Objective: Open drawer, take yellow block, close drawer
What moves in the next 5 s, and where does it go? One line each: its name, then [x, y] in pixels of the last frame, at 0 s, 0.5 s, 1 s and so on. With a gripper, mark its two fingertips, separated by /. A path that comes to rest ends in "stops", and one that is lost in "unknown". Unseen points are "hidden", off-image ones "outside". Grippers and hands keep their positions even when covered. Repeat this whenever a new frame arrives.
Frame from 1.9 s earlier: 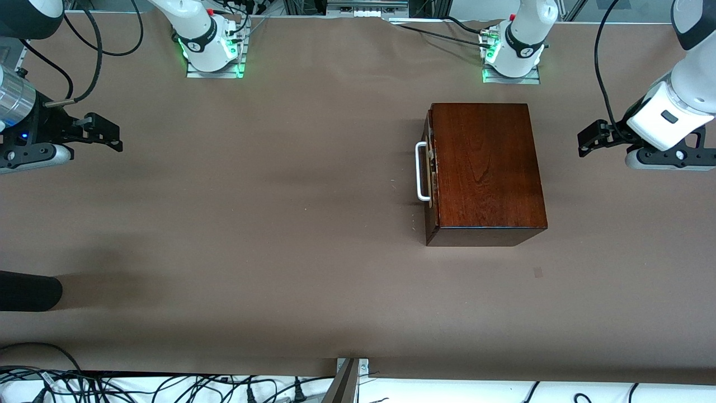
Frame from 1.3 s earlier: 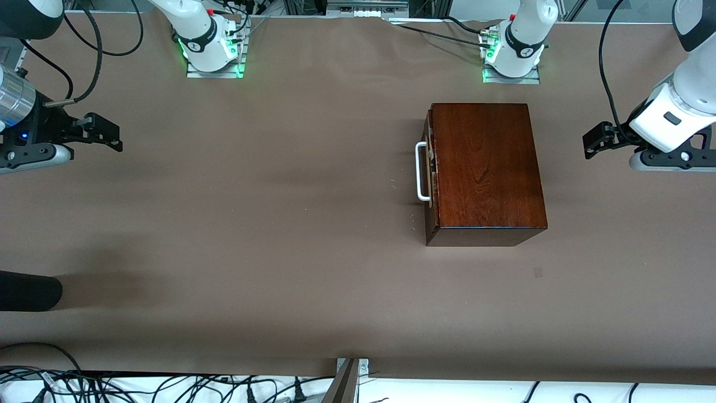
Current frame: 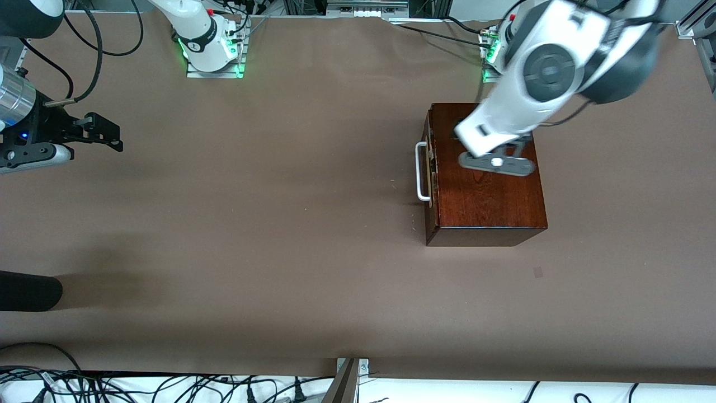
wooden drawer with white handle: [478, 172] [478, 172] [478, 172] [478, 172] [476, 172] [471, 172] [458, 172] [445, 172] [439, 172] stops
yellow block: hidden hidden hidden hidden hidden hidden [428, 158] [415, 158] [408, 158] stops
robot's left gripper: [460, 139]/[499, 145] [399, 141]/[435, 143] [388, 148]/[420, 150] [392, 158]/[424, 160] [391, 160]/[422, 163] [382, 162]/[412, 163] [365, 162]/[395, 163] [351, 162]/[382, 162] [349, 152]/[381, 152] [393, 140]/[431, 141] [502, 144]/[547, 149]
robot's right gripper: [74, 155]/[119, 148] [75, 155]/[120, 148] [75, 155]/[120, 148] [75, 155]/[120, 148] [80, 155]/[125, 147] [88, 154]/[133, 145] [89, 153]/[135, 143] [89, 153]/[134, 143] [88, 153]/[133, 143] [92, 155]/[137, 145] [124, 164]/[165, 151]

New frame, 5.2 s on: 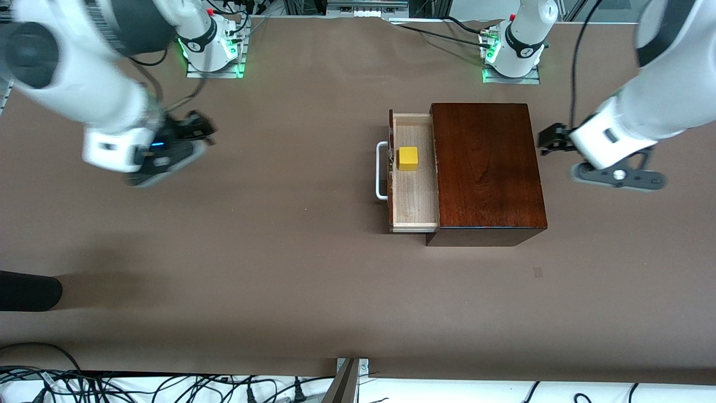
yellow block: [408, 158] [408, 158] [408, 158] [408, 158] [408, 158] [408, 158] [408, 158] [395, 154] [347, 162] [266, 181] [190, 187]
robot's left gripper: [541, 149]/[587, 156] [579, 147]/[628, 150] [572, 143]/[618, 146] [572, 141]/[618, 144] [573, 141]/[618, 144] [572, 141]/[617, 144] [572, 141]/[617, 144] [571, 141]/[616, 145] [570, 142]/[615, 146] stops
robot's right gripper: [168, 164]/[205, 144] [301, 150]/[321, 119] [374, 150]/[384, 118] [406, 148]/[408, 120] [409, 163]/[410, 135] [408, 169]/[408, 142] [408, 168]/[408, 152] [401, 167]/[402, 149] [343, 173]/[351, 152] [247, 195]/[264, 175] [167, 190]/[188, 176]

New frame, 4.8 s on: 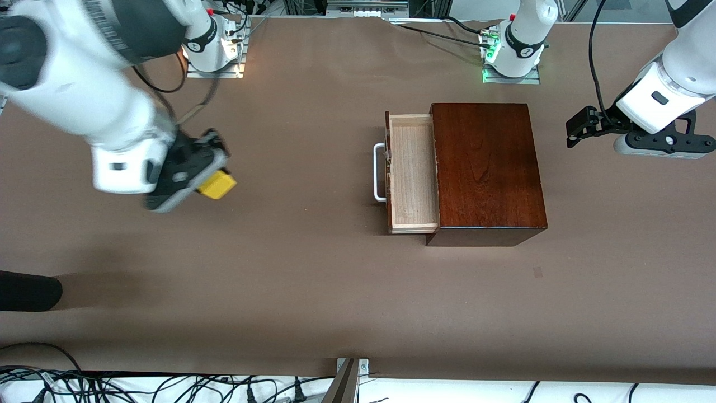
wooden drawer with white handle: [436, 172] [436, 172] [436, 172] [436, 172] [436, 172] [436, 172] [439, 172] [461, 172] [478, 172] stops
yellow block: [216, 184] [159, 191] [169, 196] [187, 196] [205, 196] stops
robot's left gripper: [570, 143]/[615, 146] [541, 135]/[585, 142] [451, 119]/[488, 136] [394, 129]/[419, 157] [373, 135]/[386, 167] [359, 140]/[359, 170] [368, 149]/[363, 178] [396, 148]/[392, 178] [417, 148]/[415, 179] [407, 139]/[409, 173] [481, 136]/[506, 171]
robot's right gripper: [204, 190]/[225, 173] [147, 196]/[168, 185] [156, 199]/[176, 193] [183, 201]/[202, 197] [195, 198]/[212, 197] [197, 198]/[214, 197] [193, 198]/[215, 198] [162, 195]/[195, 194] [111, 163]/[151, 163] [72, 146]/[116, 143] [79, 146]/[123, 142]

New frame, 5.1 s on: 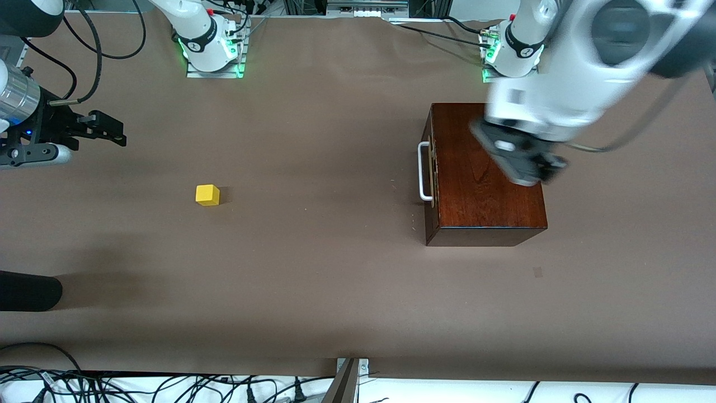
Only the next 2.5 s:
robot's left gripper: [501, 142]/[530, 176] [548, 154]/[595, 170] [578, 138]/[625, 139] [571, 143]/[617, 144] [572, 145]/[618, 146] unknown

